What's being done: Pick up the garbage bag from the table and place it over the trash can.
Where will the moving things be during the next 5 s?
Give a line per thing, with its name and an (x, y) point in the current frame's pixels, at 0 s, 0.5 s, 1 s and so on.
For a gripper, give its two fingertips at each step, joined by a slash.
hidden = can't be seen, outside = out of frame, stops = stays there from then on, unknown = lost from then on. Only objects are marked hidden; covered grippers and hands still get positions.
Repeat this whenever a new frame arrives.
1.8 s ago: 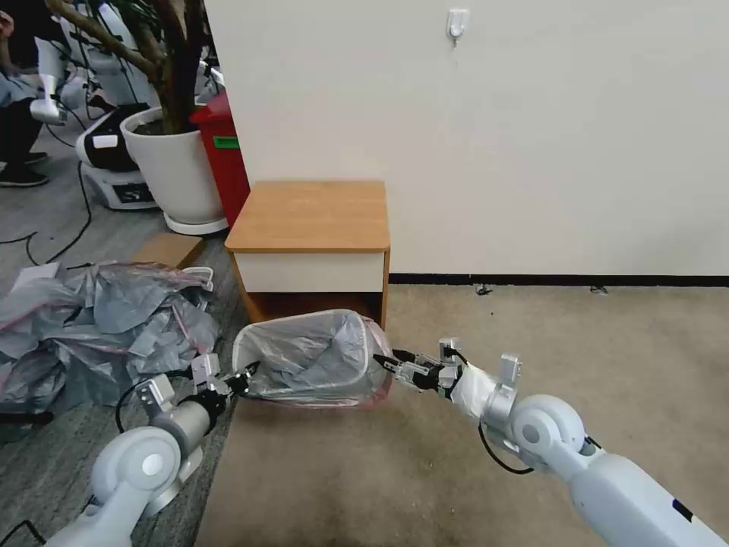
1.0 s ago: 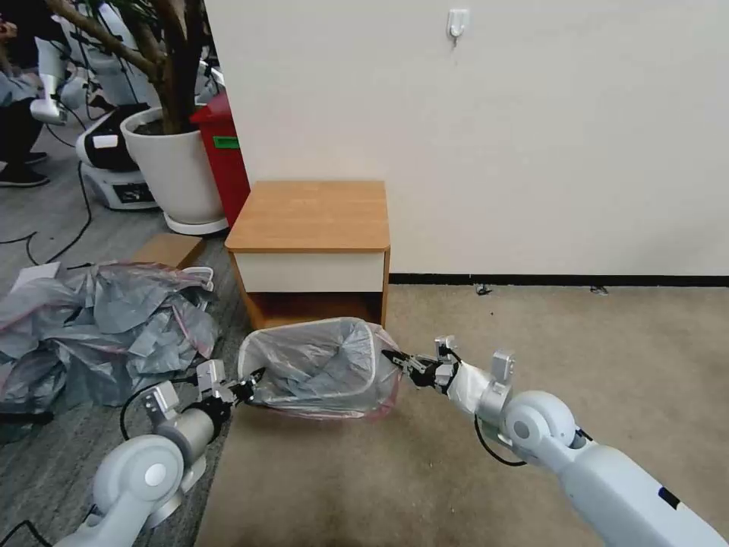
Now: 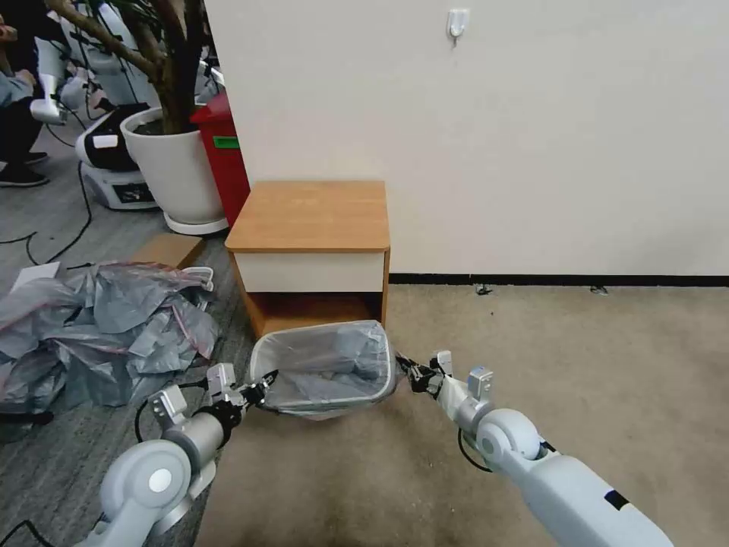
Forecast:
white trash can: (321, 368) (322, 368) (320, 361) (312, 353) (318, 362) (336, 368) (354, 381) (362, 386) (369, 387) (376, 389) (380, 393)
gray garbage bag: (323, 369) (325, 369) (325, 362) (318, 354) (319, 362) (337, 367) (355, 379) (364, 384) (370, 386) (377, 388) (381, 392)
robot's left gripper: (274, 373)/(276, 372) (279, 380)/(280, 379) (275, 372)/(276, 372) (266, 363)/(268, 363) (267, 362)/(269, 362) (279, 360)/(280, 360) (298, 370)/(300, 370) (304, 372)/(305, 372) (312, 374)/(314, 374) (318, 373)/(320, 373) (322, 375)/(323, 375)
robot's right gripper: (398, 359)/(398, 359) (396, 357)/(396, 357) (414, 354)/(395, 358) (465, 317)/(424, 339) (416, 307)/(395, 332) (367, 370)/(366, 370) (361, 381)/(361, 381) (371, 383)/(371, 383) (371, 384)/(371, 384) (377, 385)/(377, 385) (383, 390)/(383, 390)

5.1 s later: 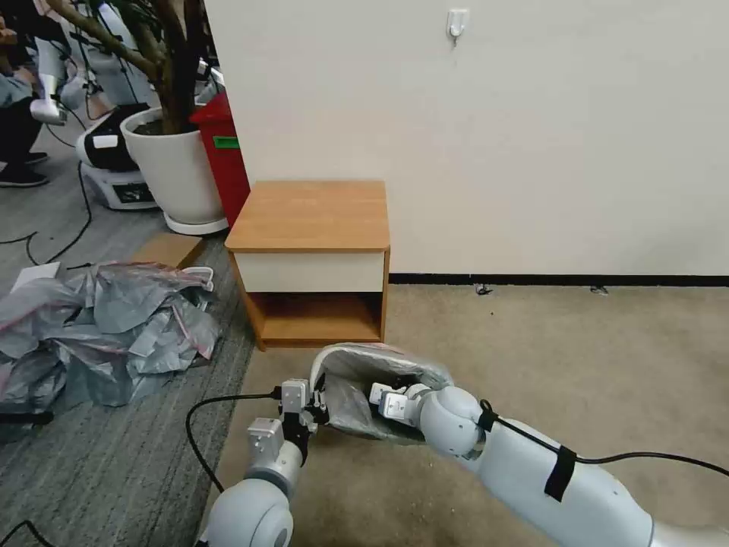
white trash can: (380, 394) (383, 397) (385, 397) (386, 397) (388, 395) (388, 395) (388, 397) (386, 394) (386, 393) (375, 392) (358, 397)
gray garbage bag: (382, 393) (384, 395) (386, 395) (388, 395) (389, 394) (390, 394) (390, 395) (387, 393) (387, 392) (377, 392) (363, 397)
robot's left gripper: (322, 375)/(323, 375) (323, 377)/(325, 377) (325, 376)/(327, 376) (329, 376)/(331, 376) (330, 376)/(332, 376) (330, 375)/(332, 375) (330, 376)/(332, 376) (329, 378)/(331, 378) (331, 379)/(333, 379) (322, 387)/(323, 387) (305, 399)/(306, 399)
robot's right gripper: (384, 391)/(384, 391) (388, 393)/(388, 393) (386, 392)/(386, 392) (388, 389)/(388, 389) (385, 387)/(384, 387) (380, 390)/(380, 390) (373, 392)/(373, 392) (373, 388)/(373, 388) (376, 386)/(376, 386) (394, 356)/(393, 356) (461, 282)/(461, 282)

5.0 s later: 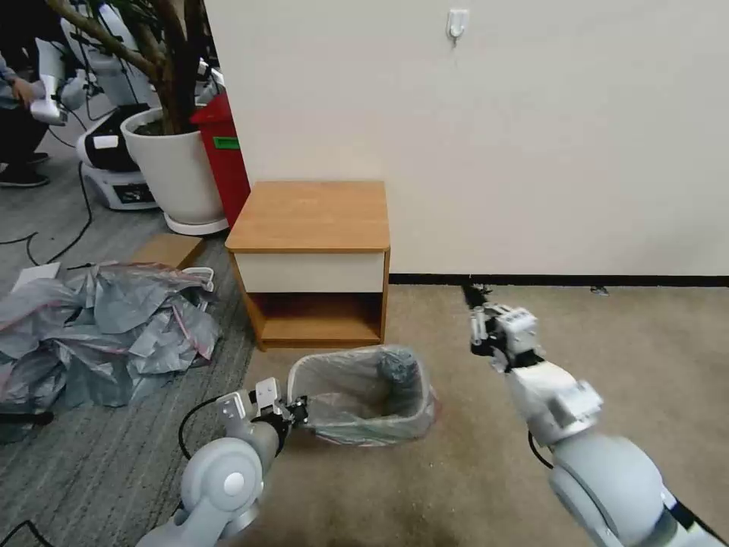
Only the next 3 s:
white trash can: (358, 397) (354, 410) stops
gray garbage bag: (363, 397) (361, 409) (358, 414) (357, 412) (355, 408) stops
robot's left gripper: (305, 399)/(306, 399) (302, 416)/(303, 416) (297, 421)/(302, 418) (287, 418)/(315, 406) (268, 366)/(310, 359) (209, 329)/(264, 329) (204, 346)/(258, 344)
robot's right gripper: (461, 282)/(461, 282) (522, 275)/(495, 282) (534, 279)/(480, 293) (534, 283)/(480, 296) (544, 284)/(488, 294) (562, 300)/(495, 307) (553, 322)/(493, 327)

